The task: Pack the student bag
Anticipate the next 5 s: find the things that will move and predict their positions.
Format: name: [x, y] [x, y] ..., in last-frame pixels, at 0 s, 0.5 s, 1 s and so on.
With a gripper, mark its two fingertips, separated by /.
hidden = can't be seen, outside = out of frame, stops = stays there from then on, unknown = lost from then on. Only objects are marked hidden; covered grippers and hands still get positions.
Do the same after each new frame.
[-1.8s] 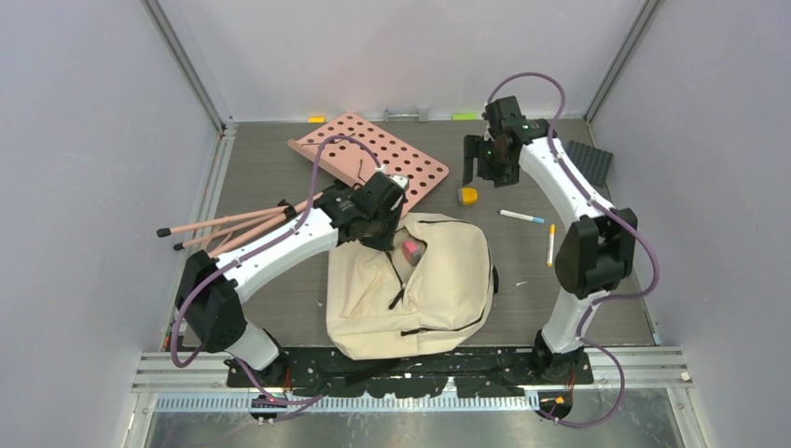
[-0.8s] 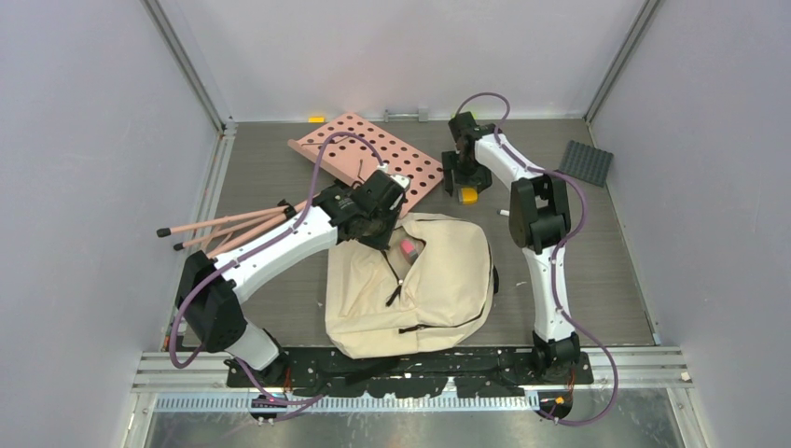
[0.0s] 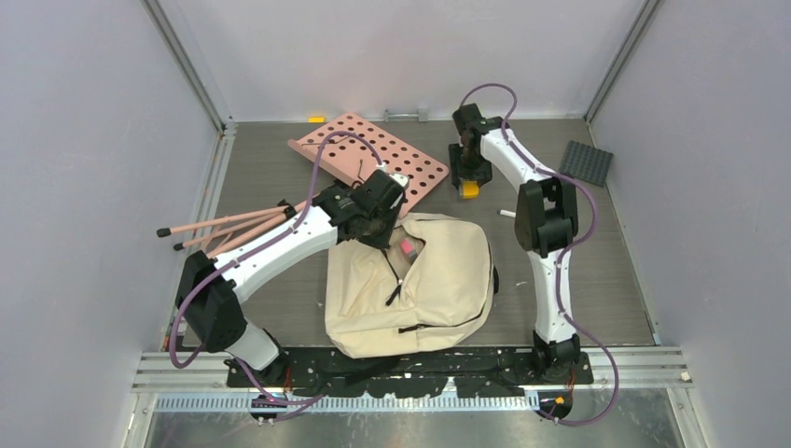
small yellow block: [468, 189] [468, 173] [434, 217] [412, 247] [408, 255] stops
pink eraser: [409, 250] [409, 250] [407, 251] [402, 257] [397, 262] stops
robot's right gripper: [457, 188]/[476, 186] [451, 168]/[472, 168] [404, 223]/[422, 219] [394, 249]/[410, 243] [390, 257]/[407, 250] [393, 250]/[417, 241] [447, 194]/[478, 191] [495, 191]/[524, 195] [500, 174]/[527, 179] [500, 168]/[523, 171] [495, 168]/[510, 169]

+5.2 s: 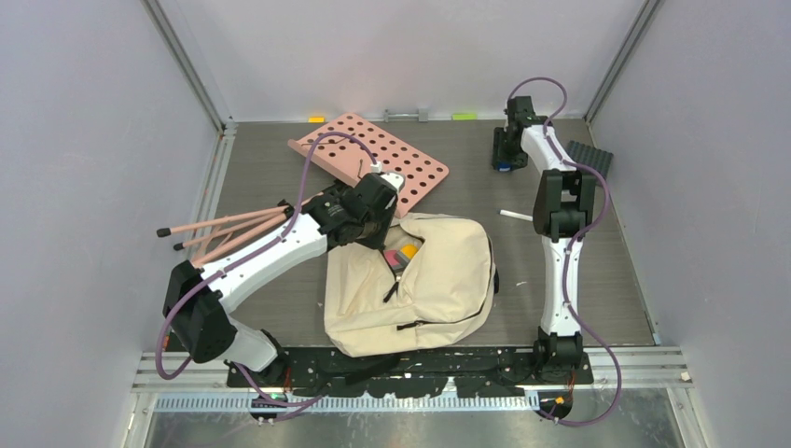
small blue block: [504, 166] [503, 172] [433, 201] [414, 219] [397, 237] [391, 245] stops
white marker with yellow cap: hidden [551, 245] [551, 245] hidden hidden [551, 245] [551, 245] [551, 245] [550, 245] [547, 240] [539, 225]
robot's right gripper: [494, 168]/[509, 169] [492, 176]/[508, 176] [432, 211]/[447, 209] [398, 256]/[412, 252] [390, 255]/[411, 250] [402, 234]/[428, 227] [508, 213]/[535, 219] [550, 243]/[568, 250] [538, 249]/[551, 256] [539, 251]/[542, 253] [544, 222]/[548, 223]

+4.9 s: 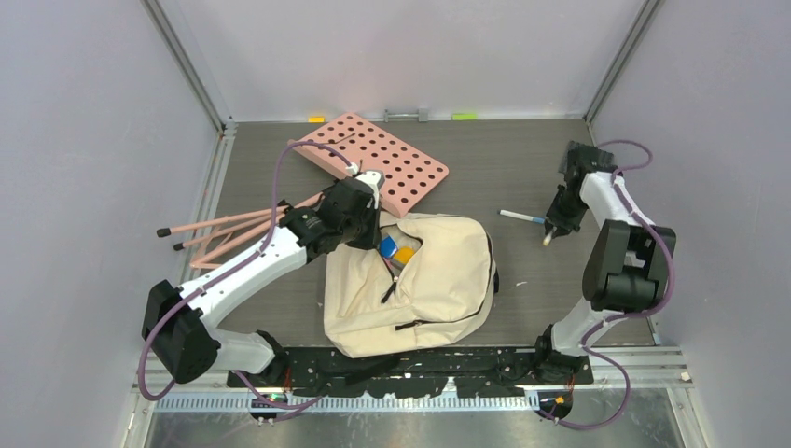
white marker with yellow cap: [554, 228] [466, 209] [415, 221] [402, 243] [393, 244] [388, 243] stops
robot's right gripper: [547, 234]/[551, 236] [454, 187]/[457, 188] [411, 234]/[414, 235] [406, 265]/[410, 266] [394, 246]/[397, 247] [384, 245]/[401, 243] [432, 189]/[459, 190] [501, 181]/[526, 192] [517, 208]/[533, 222] [525, 218]/[533, 229] [521, 220]/[524, 223]

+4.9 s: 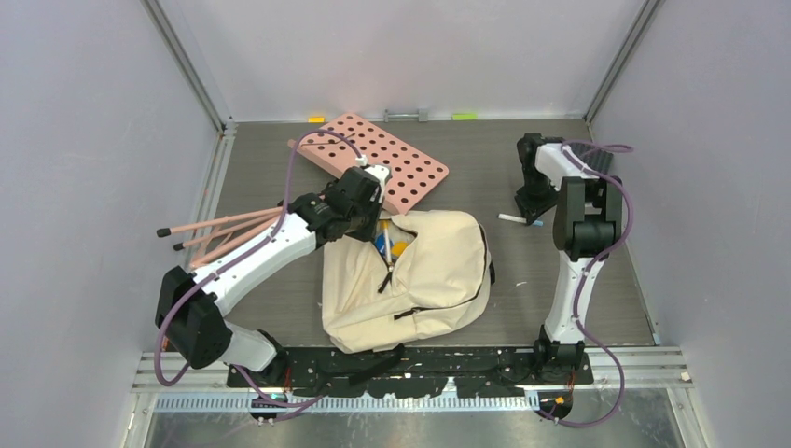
white marker with blue cap: [520, 220] [511, 223] [499, 224] [500, 226] [488, 212] [452, 195] [400, 222] [392, 247] hidden hidden hidden
robot's left gripper: [372, 230]/[373, 230] [369, 231]/[370, 231] [368, 231]/[369, 232] [369, 232]/[370, 232] [371, 232]/[372, 232] [374, 231]/[375, 231] [376, 235]/[377, 235] [375, 237]/[376, 237] [375, 237]/[376, 237] [358, 237]/[387, 242] [367, 289]/[389, 305]
robot's right gripper: [523, 219]/[528, 225] [514, 220]/[514, 221] [497, 221]/[501, 224] [499, 224]/[499, 224] [513, 184]/[514, 184] [454, 185]/[455, 186] [397, 211]/[398, 211] [385, 246]/[386, 246] [386, 262]/[388, 261] [394, 245]/[419, 240] [421, 245]/[449, 240]

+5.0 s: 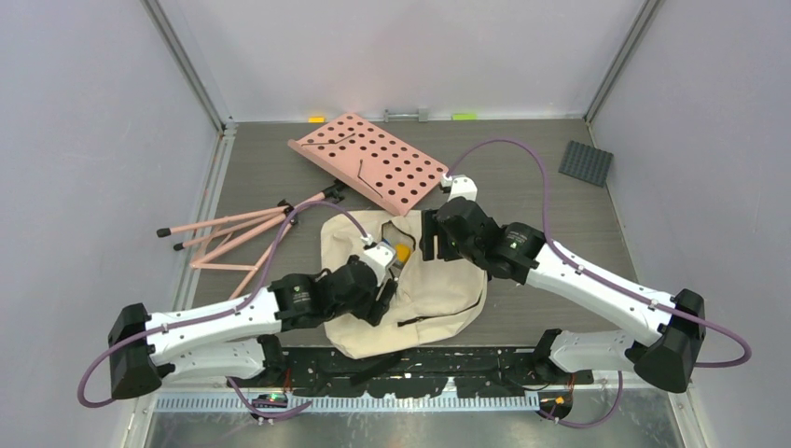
robot's left gripper: [366, 290]/[388, 305] [375, 282]/[391, 296] [387, 292]/[388, 293] [388, 273]/[389, 274] [384, 266]/[385, 266] [383, 259]/[384, 260] [386, 262]/[387, 262] [385, 245]/[386, 245] [386, 214]/[387, 214] [384, 207]/[385, 207] [379, 207]/[381, 208]
robot's right gripper: [421, 245]/[449, 240] [419, 252]/[443, 247] [416, 256]/[440, 251] [410, 282]/[431, 275] [390, 287]/[411, 279] [394, 278]/[401, 276] [397, 280]/[398, 279] [398, 279]/[399, 279] [405, 281]/[406, 281] [412, 276]/[412, 276] [416, 275]/[416, 274]

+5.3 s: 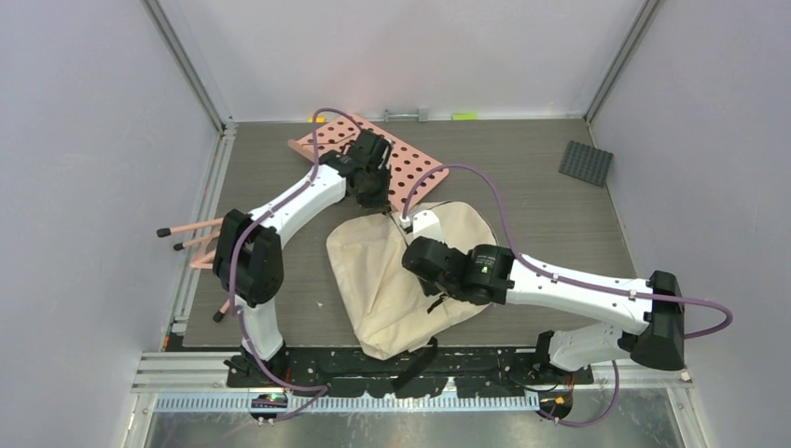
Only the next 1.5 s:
robot's left gripper: [385, 208]/[386, 208] [366, 193]/[398, 195] [283, 193]/[319, 184] [222, 201]/[263, 184]
robot's right gripper: [424, 275]/[424, 275] [422, 252]/[454, 241] [491, 195]/[524, 202] [565, 176]/[599, 193]

